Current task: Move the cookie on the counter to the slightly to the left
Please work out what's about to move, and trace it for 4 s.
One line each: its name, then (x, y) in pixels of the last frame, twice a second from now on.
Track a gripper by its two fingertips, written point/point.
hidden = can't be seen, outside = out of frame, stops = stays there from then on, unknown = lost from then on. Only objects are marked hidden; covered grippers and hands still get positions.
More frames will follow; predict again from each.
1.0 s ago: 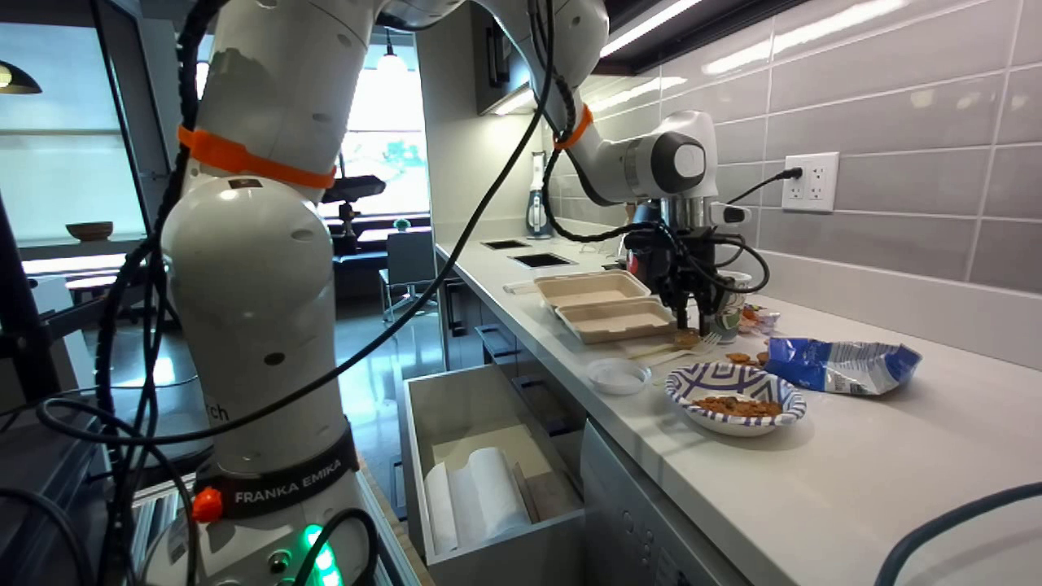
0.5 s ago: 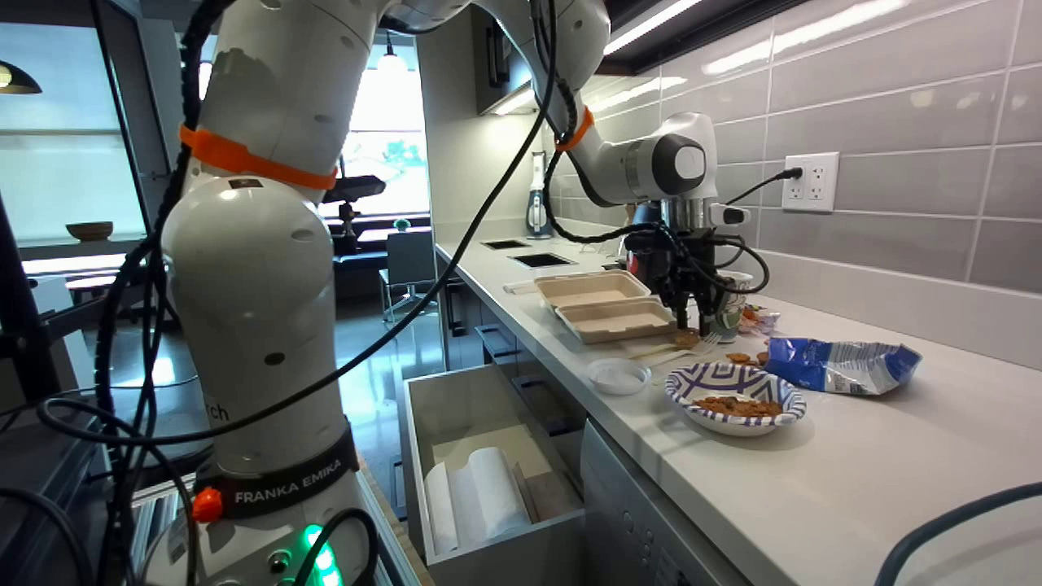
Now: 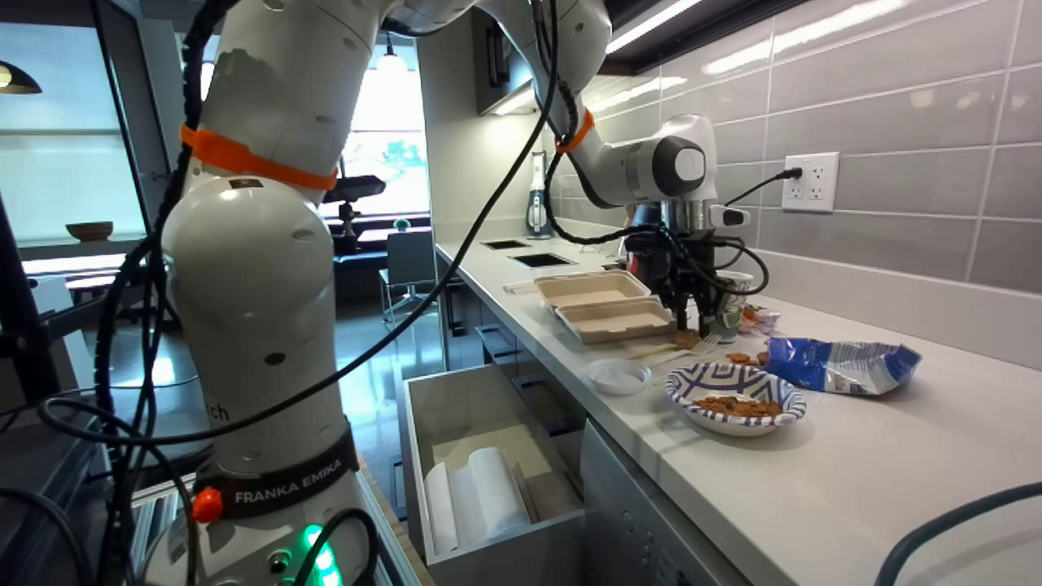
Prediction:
gripper: (703, 335)/(684, 332) (704, 336)/(683, 333) (716, 332)/(672, 326) (717, 332)/(671, 325) (714, 332)/(668, 325) (711, 325)/(666, 318) (698, 313)/(655, 306) (682, 289)/(642, 284) (669, 262)/(631, 258)

